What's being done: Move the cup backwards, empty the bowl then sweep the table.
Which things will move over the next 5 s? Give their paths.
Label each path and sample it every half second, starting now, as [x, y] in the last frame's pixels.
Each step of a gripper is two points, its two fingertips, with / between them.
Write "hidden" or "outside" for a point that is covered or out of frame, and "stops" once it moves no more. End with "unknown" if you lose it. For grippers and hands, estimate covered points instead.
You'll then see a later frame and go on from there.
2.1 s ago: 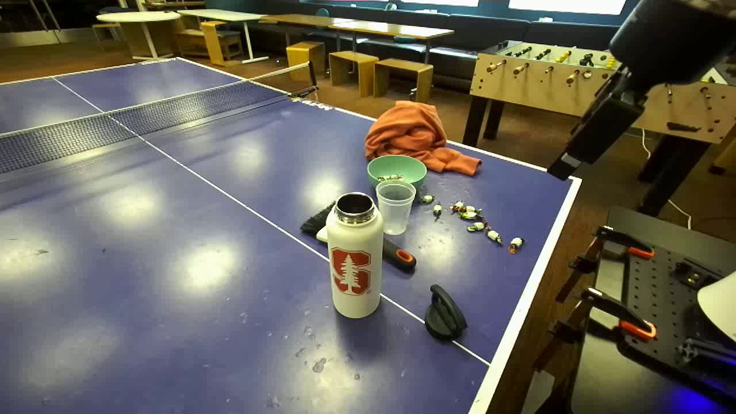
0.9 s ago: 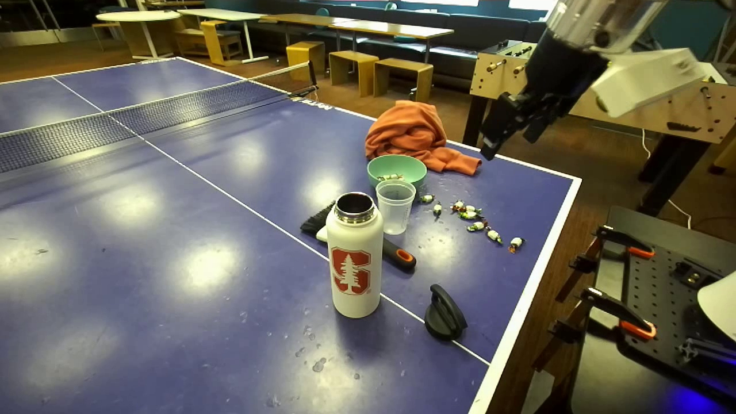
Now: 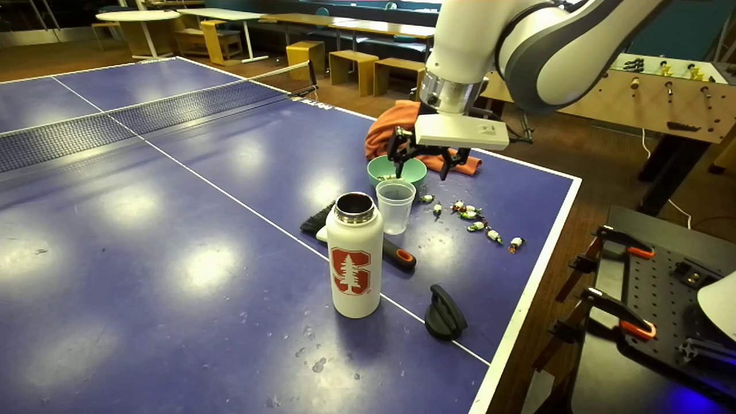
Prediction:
clear plastic cup: [394, 207] [394, 207] [394, 207] [394, 207] [394, 207] [390, 200] [378, 183] [348, 150] [328, 147] [326, 157] [324, 165]
gripper: [440, 177]/[399, 175] [428, 184]/[390, 181] [435, 184]/[398, 180] [438, 195]/[401, 191] [426, 209]/[406, 206] [413, 208]/[411, 208] [395, 183]/[394, 183] [363, 148]/[362, 147] [340, 151]/[338, 150] [338, 159]/[337, 158] [337, 168]/[336, 167]

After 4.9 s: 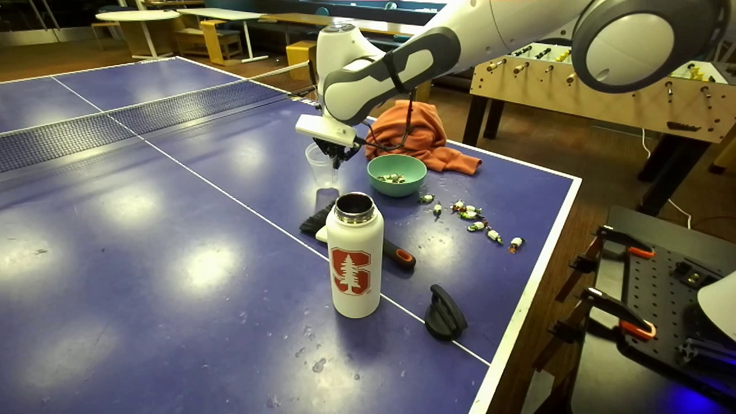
gripper: [338, 166]/[336, 166] [340, 172]/[331, 169] [344, 159]/[318, 151] [354, 137]/[322, 131] [386, 127]/[354, 123] [413, 133]/[382, 129] [446, 162]/[416, 158] [456, 173]/[425, 169] [451, 172]/[421, 168] [440, 179]/[413, 175] [425, 183]/[416, 182]

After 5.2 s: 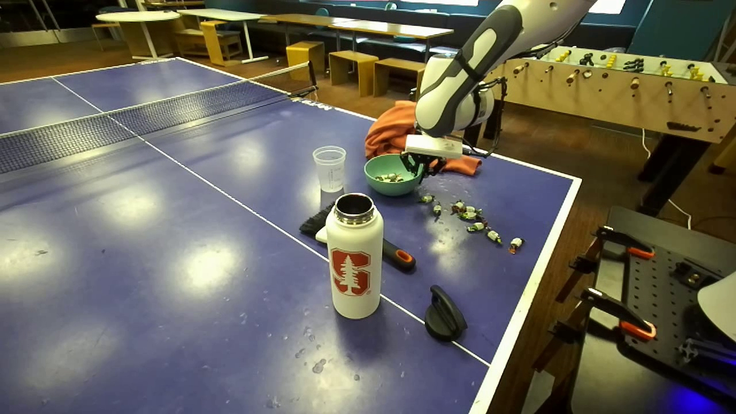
green bowl: [393, 175] [392, 162] [405, 157] [418, 152] [432, 148] [445, 145] [457, 142] [461, 138] [466, 133] [463, 133] [451, 137]
wrapped candies: [390, 178] [392, 167] [403, 167] [415, 167] [427, 166] [442, 165] [451, 167] [445, 178] [438, 188] stops
gripper: [420, 181]/[416, 181] [420, 164]/[417, 164] [441, 137]/[438, 137] [449, 127]/[446, 128] [454, 127]/[451, 129] [468, 120]/[466, 123] [479, 118]/[476, 120] [482, 113]/[480, 116] [480, 102]/[478, 106] [477, 103]/[475, 106] [473, 114]/[470, 117]

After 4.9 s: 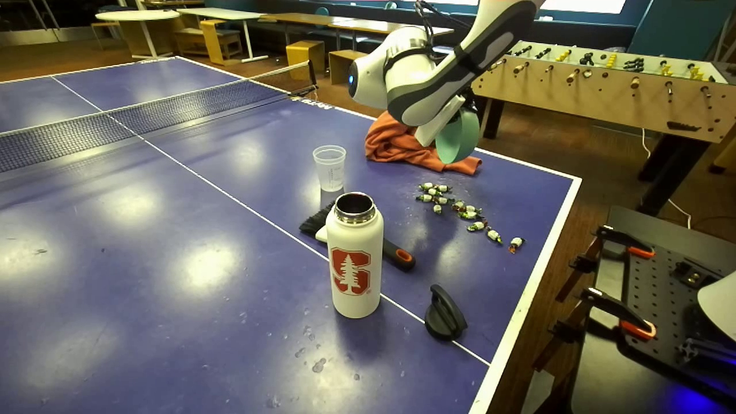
green bowl: [458, 135] [433, 142] [395, 143] [377, 147] [373, 154] [370, 160] [370, 165] stops
gripper: [475, 110]/[473, 113] [458, 126]/[455, 128] [422, 139]/[419, 140] [399, 148]/[396, 148] [397, 158]/[394, 157] [398, 168]/[395, 167] [401, 170]/[388, 167] [408, 150]/[380, 144] [423, 136]/[392, 134] [440, 154]/[411, 160] [446, 170]/[416, 178]

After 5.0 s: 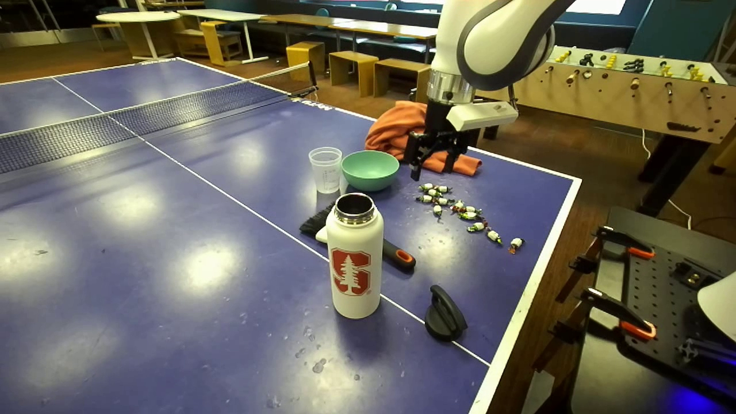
gripper: [446, 170]/[416, 178] [442, 173]/[413, 183] [429, 193]/[404, 207] [419, 206]/[396, 220] [417, 217]/[393, 233] [418, 216]/[393, 232] [410, 221]/[385, 238] [392, 216]/[366, 234] [395, 223]/[370, 241] [387, 220]/[362, 239] [389, 226]/[365, 245]

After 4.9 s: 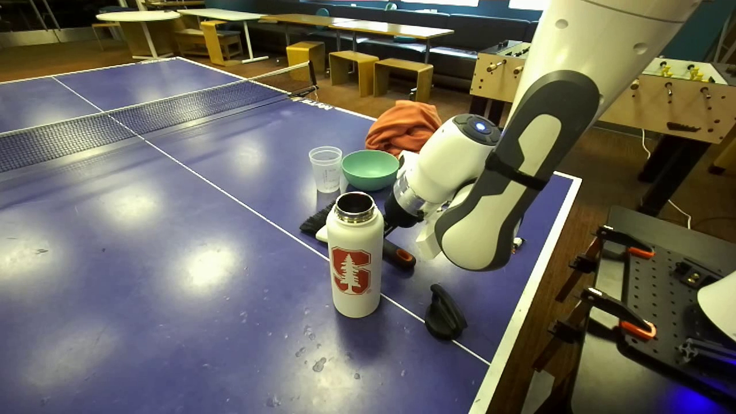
hand brush with black and orange handle: [355, 236] [355, 236] [355, 236] [357, 235] [364, 231] [372, 228] [378, 228] [383, 234] stops
gripper: [389, 226]/[365, 245] [385, 226]/[360, 245] [389, 230]/[365, 250] [386, 234]/[368, 249] [381, 238]/[371, 247] [391, 238]/[380, 247] [405, 220]/[397, 231] [410, 209]/[408, 223] [411, 200]/[411, 217] [425, 202]/[423, 233] [411, 174]/[400, 198]

